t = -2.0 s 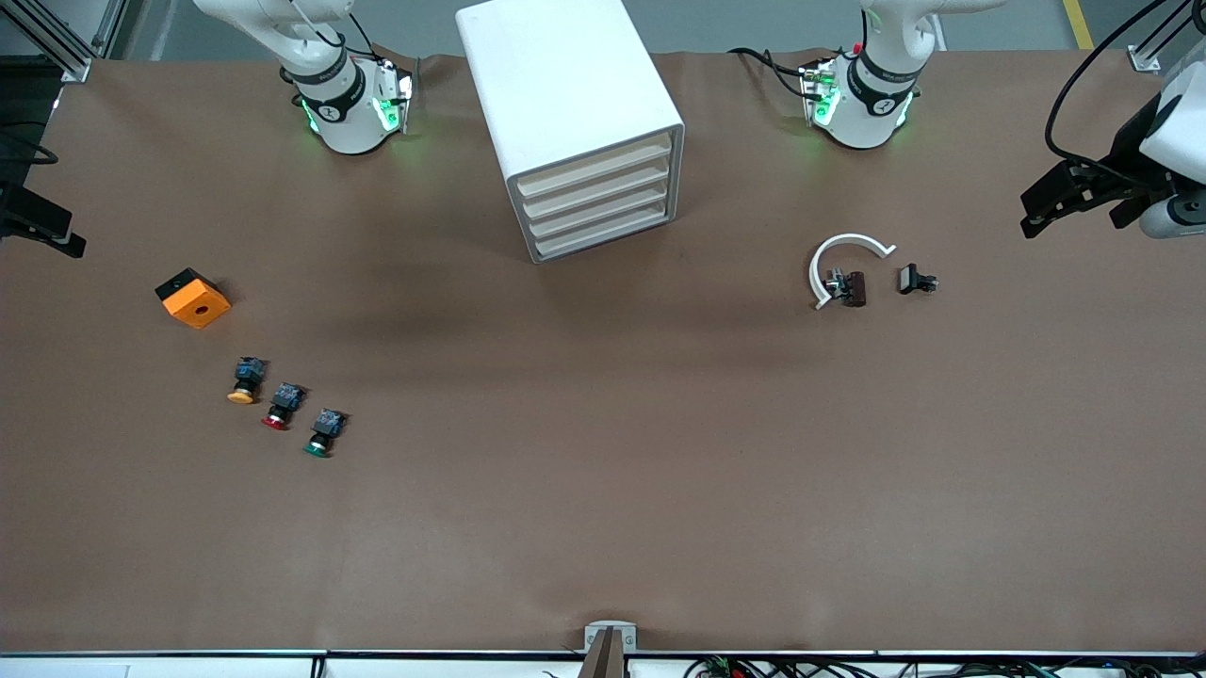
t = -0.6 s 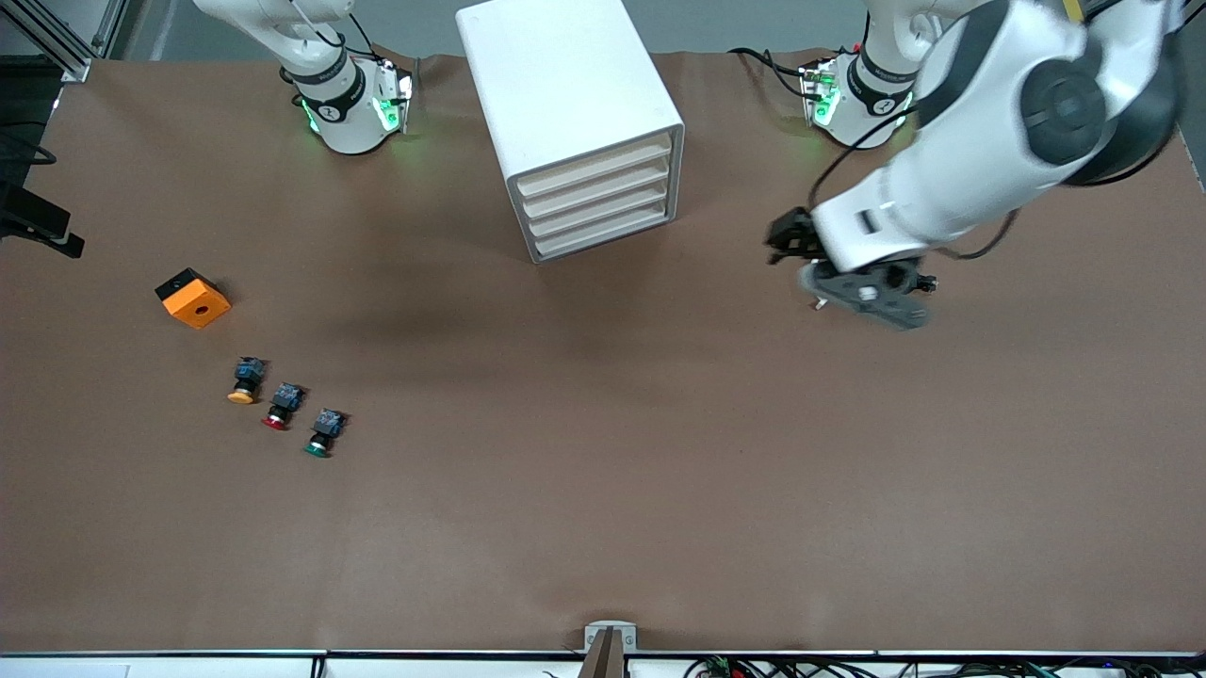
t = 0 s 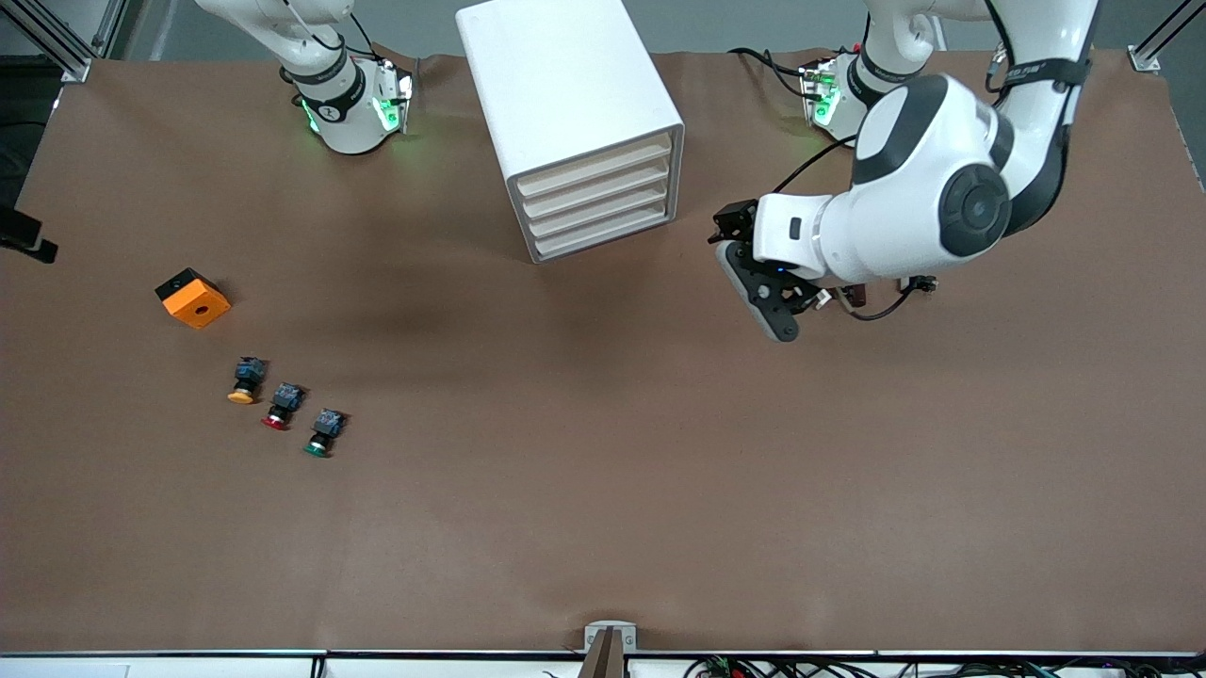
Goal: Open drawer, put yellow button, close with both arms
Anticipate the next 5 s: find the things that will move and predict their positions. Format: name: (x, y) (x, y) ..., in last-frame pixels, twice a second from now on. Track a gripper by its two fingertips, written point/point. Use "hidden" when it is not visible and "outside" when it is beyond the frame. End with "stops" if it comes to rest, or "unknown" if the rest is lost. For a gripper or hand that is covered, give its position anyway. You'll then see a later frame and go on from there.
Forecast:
white cabinet drawer: (579, 113) (579, 113) (579, 113) (579, 113) (579, 113) (579, 113) (579, 113) (579, 113) (581, 122) (592, 158) (597, 175)
robot's left gripper: (714, 242)/(750, 295) (678, 209)/(697, 256) (663, 207)/(676, 243) (630, 187)/(638, 212) (616, 177)/(624, 201) (599, 166)/(606, 188) (585, 154)/(591, 171) (583, 158)/(585, 164) (583, 170)/(584, 173) (598, 208)/(600, 213) (603, 222)/(614, 243)
robot's right gripper: outside/(53, 254) outside/(72, 308) (79, 337)/(141, 340) (123, 349)/(180, 351) (160, 349)/(213, 351) (187, 362)/(238, 365) (211, 368)/(259, 370) (221, 368)/(266, 370) (238, 369)/(264, 371) (242, 372)/(258, 372) (227, 365)/(245, 363)

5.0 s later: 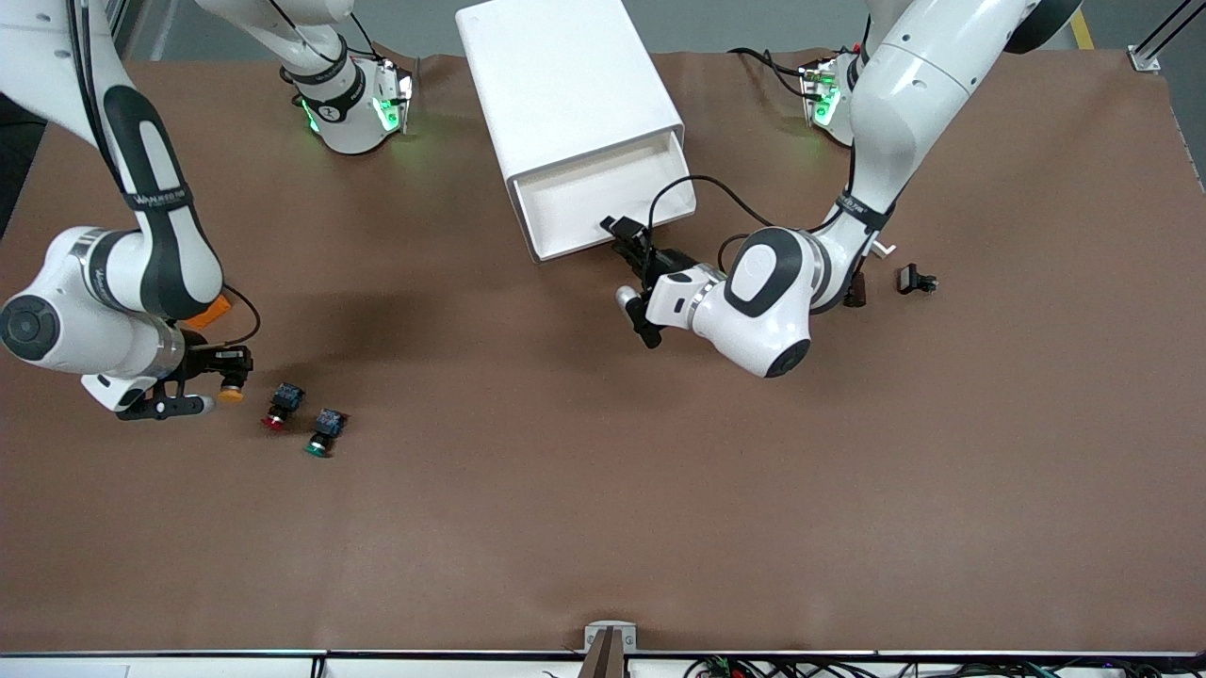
yellow push button: (234, 375) (309, 350) (385, 324) (525, 224) (585, 185) (597, 197) (603, 212) (605, 207) (603, 196) (608, 195) (610, 205)
robot's left gripper: (603, 222)/(613, 241) (626, 227)/(658, 259) (739, 266)/(784, 296) (874, 307)/(937, 329) (1010, 315)/(1079, 332) (1023, 289)/(1103, 287) (1034, 263)/(1114, 248) (1002, 232)/(1081, 213) (991, 202)/(1061, 178) stops
robot's right gripper: (229, 366)/(246, 364) (250, 355)/(270, 349) (347, 328)/(368, 315) (498, 230)/(517, 216) (559, 187)/(577, 173) (579, 196)/(594, 182) (572, 228)/(583, 212) (588, 219)/(592, 202) (585, 207)/(588, 189) (590, 207)/(592, 190) (595, 221)/(598, 199)

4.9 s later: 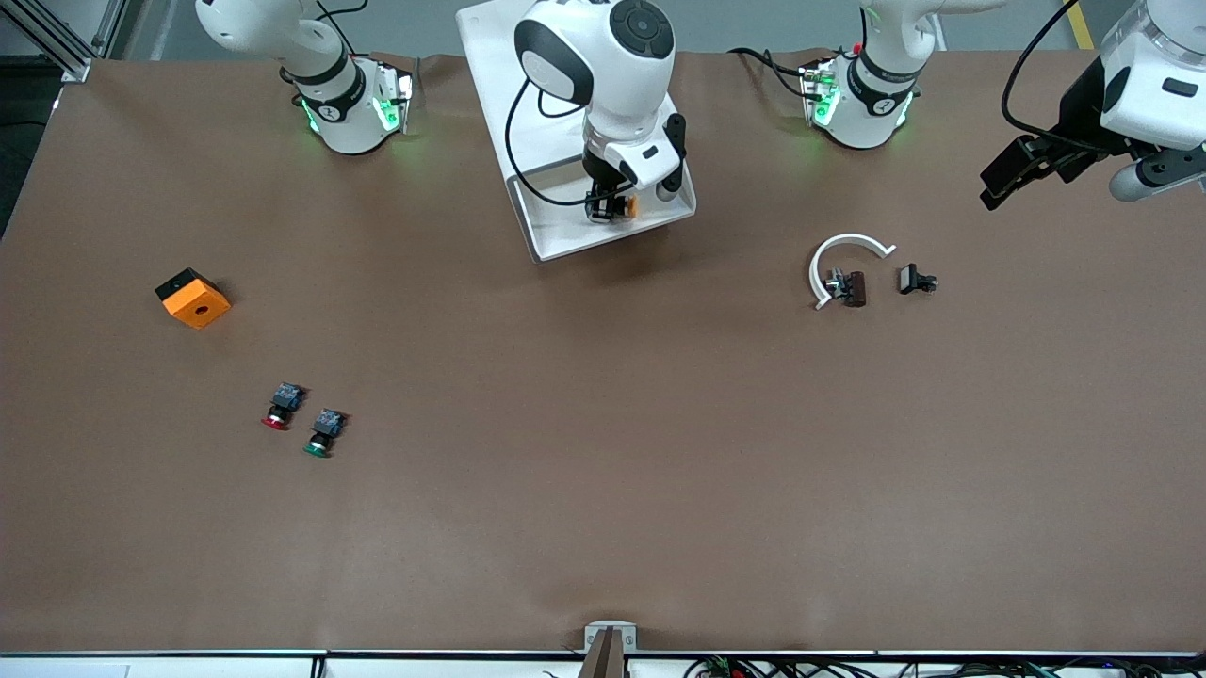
white cabinet drawer: (599, 179) (599, 179) (599, 179) (599, 179) (599, 179) (599, 179) (599, 179) (598, 176) (593, 162) (586, 139) (580, 119)
robot's left gripper: (989, 204)/(1058, 179) (990, 204)/(1059, 178) (987, 203)/(1057, 178) (911, 222)/(981, 206) (766, 268)/(834, 268) (653, 290)/(714, 288) (606, 266)/(662, 257) (601, 265)/(654, 248) (584, 244)/(636, 230) (572, 222)/(624, 211) (564, 207)/(616, 195)
robot's right gripper: (595, 219)/(597, 201) (583, 227)/(590, 180) (515, 194)/(543, 140) (391, 194)/(450, 149) (270, 215)/(337, 179) (183, 237)/(255, 208) (111, 252)/(187, 234) (97, 260)/(172, 256) (67, 225)/(147, 224) (53, 212)/(132, 214) (50, 212)/(130, 214)

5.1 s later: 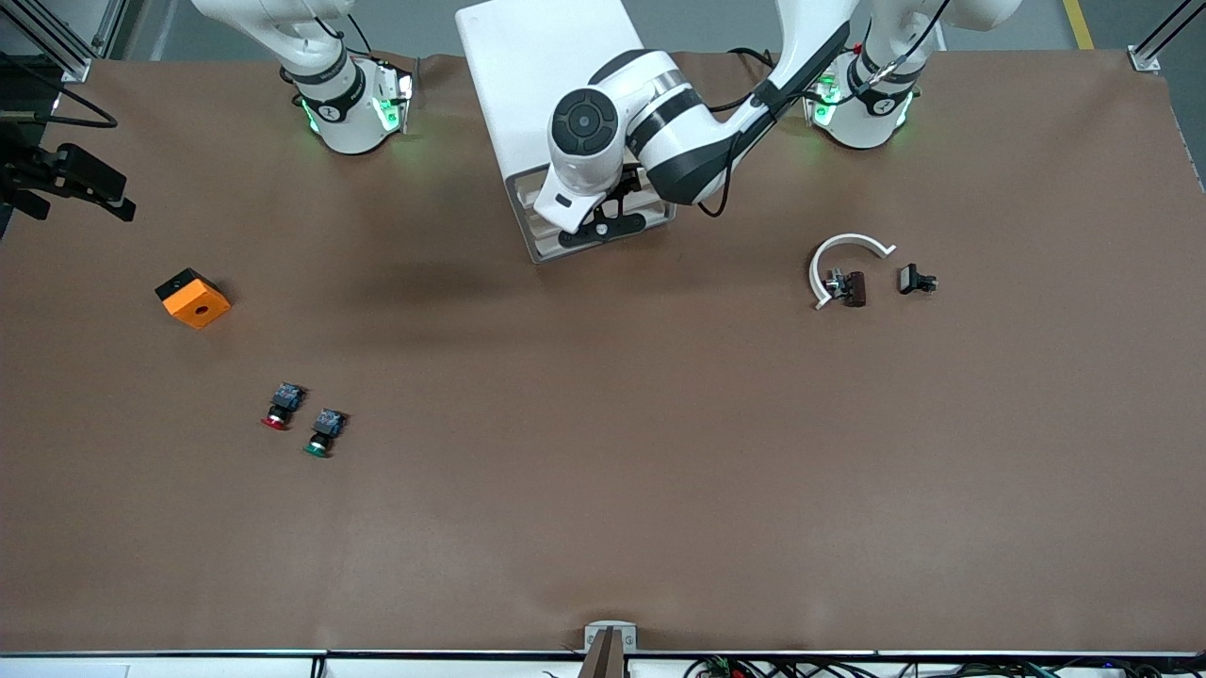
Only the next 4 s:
robot's left gripper: (564, 205)/(616, 194) (562, 203)/(613, 191) (576, 257)/(629, 239) (703, 355)/(754, 323) (816, 394)/(873, 363) (919, 384)/(988, 361) (1004, 318)/(1087, 303) (1055, 219)/(1139, 207) (1029, 199)/(1110, 188)

